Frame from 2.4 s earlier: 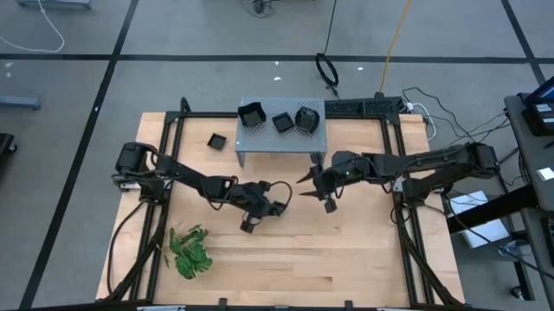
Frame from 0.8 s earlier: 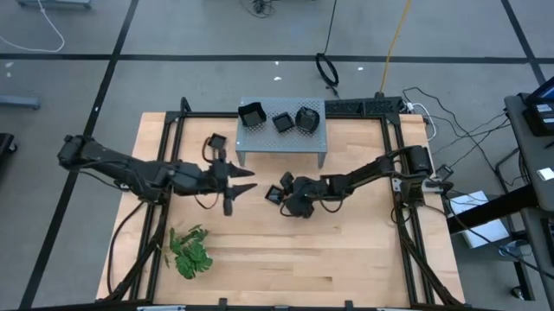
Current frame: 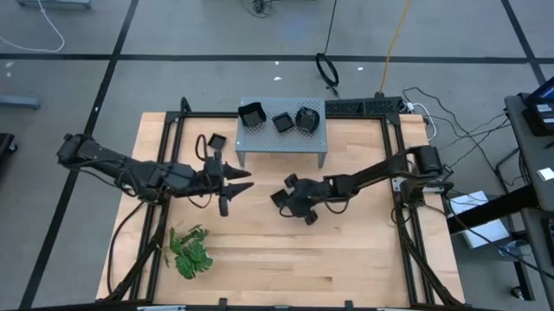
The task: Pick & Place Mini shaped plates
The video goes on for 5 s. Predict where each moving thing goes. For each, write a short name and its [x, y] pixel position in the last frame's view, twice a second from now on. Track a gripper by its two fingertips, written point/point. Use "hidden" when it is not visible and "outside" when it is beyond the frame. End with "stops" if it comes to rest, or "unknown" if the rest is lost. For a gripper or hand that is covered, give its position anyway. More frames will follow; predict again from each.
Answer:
small black square plate: [280, 199] [283, 163] [288, 120] [286, 115] [284, 118] stops
robot's left gripper: [252, 174]/[253, 182] [248, 189]/[248, 199] [237, 177]/[237, 187] [231, 172]/[232, 183] [232, 173]/[233, 184] [232, 173]/[233, 183] [232, 173]/[233, 183] [232, 173]/[233, 184] [231, 171]/[233, 181] [212, 154]/[218, 160] [201, 140]/[208, 142]
robot's right gripper: [284, 204]/[284, 204] [285, 182]/[285, 182] [287, 116]/[287, 116] [286, 125]/[286, 125] [288, 121]/[288, 121] [286, 124]/[286, 124] [285, 126]/[285, 126] [285, 127]/[285, 126] [287, 127]/[286, 120] [286, 138]/[287, 130] [294, 147]/[296, 138]

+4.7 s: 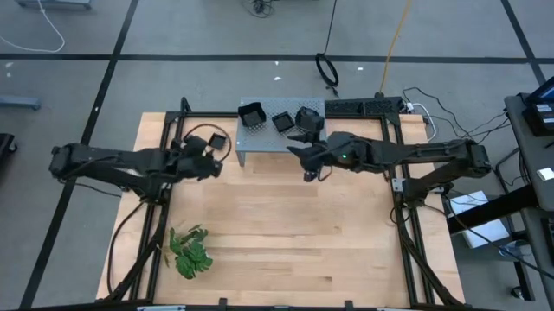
small black square plate: [216, 142] [216, 142] [220, 138] [222, 139] [219, 134] [215, 128] [214, 140] [213, 141] [215, 143] stops
robot's left gripper: [208, 146]/[215, 150] [202, 139]/[209, 140] [208, 137]/[214, 138] [210, 139]/[216, 140] [214, 143]/[214, 143] [207, 125]/[207, 125] [203, 142]/[206, 142] [210, 145]/[213, 152] [212, 143]/[215, 151] [216, 143]/[219, 150] [218, 150]/[219, 150]
robot's right gripper: [287, 145]/[288, 137] [299, 147]/[300, 138] [300, 153]/[301, 145] stops

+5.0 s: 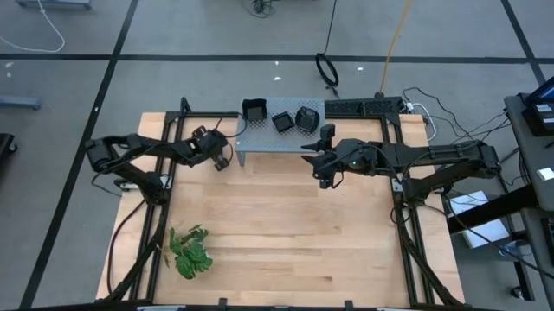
small black square plate: [216, 146] [220, 157] [241, 177] [263, 197] [275, 205] [277, 206] [277, 206] [277, 206] [276, 202] [285, 168] [281, 121]
robot's left gripper: [219, 150]/[219, 151] [221, 153]/[221, 153] [233, 184]/[233, 184] [258, 210]/[258, 210] [274, 214]/[274, 214] [275, 205]/[277, 216] [268, 196]/[271, 211] [262, 200]/[263, 216] [261, 200]/[262, 216] [261, 200]/[262, 216] [251, 168]/[258, 182]
robot's right gripper: [302, 156]/[302, 148] [302, 156]/[302, 148] [302, 156]/[302, 148] [298, 167]/[298, 159] [299, 195]/[299, 187] [298, 205]/[297, 194] [278, 217]/[277, 208] [274, 214]/[275, 207] [275, 211]/[275, 211] [280, 188]/[280, 188] [293, 129]/[293, 129]

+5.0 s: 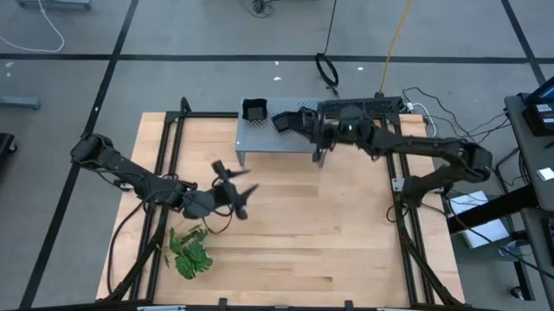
robot's left gripper: [253, 172]/[260, 186] [243, 153]/[253, 165] [243, 153]/[252, 164] [243, 153]/[252, 164] [243, 153]/[252, 164] [238, 149]/[248, 160] stops
robot's right gripper: [292, 131]/[292, 131] [283, 123]/[283, 123] [284, 126]/[284, 126] [281, 128]/[281, 128] [282, 128]/[281, 124] [286, 127]/[285, 120] [286, 125]/[285, 118] [284, 127]/[283, 120] [284, 125]/[284, 119] stops

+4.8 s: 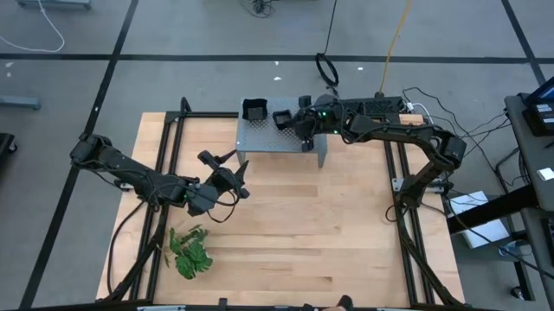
robot's left gripper: [238, 149]/[248, 160] [238, 149]/[248, 160] [238, 149]/[248, 160] [216, 137]/[229, 146] [189, 133]/[203, 143] [191, 136]/[204, 146] [193, 141]/[205, 151] [216, 156]/[224, 166] [196, 138]/[207, 144] [198, 141]/[207, 147] [207, 145]/[215, 151]
robot's right gripper: [284, 122]/[284, 122] [286, 122]/[286, 122] [286, 124]/[285, 120] [300, 117]/[301, 109] [337, 118]/[342, 111] [337, 140]/[340, 134] [347, 147]/[350, 141] [349, 147]/[352, 141] [345, 151]/[348, 145] stops

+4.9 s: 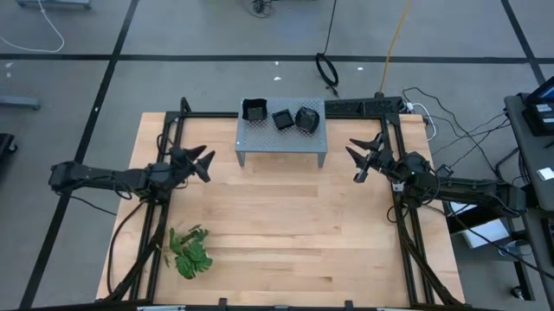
robot's left gripper: [208, 146]/[215, 152] [207, 145]/[215, 151] [207, 145]/[215, 151] [202, 141]/[208, 146] [196, 137]/[201, 142] stops
robot's right gripper: [345, 151]/[348, 145] [345, 151]/[348, 145] [351, 148]/[355, 142] [365, 144]/[368, 138] [371, 142]/[375, 136] [375, 137]/[379, 132] stops

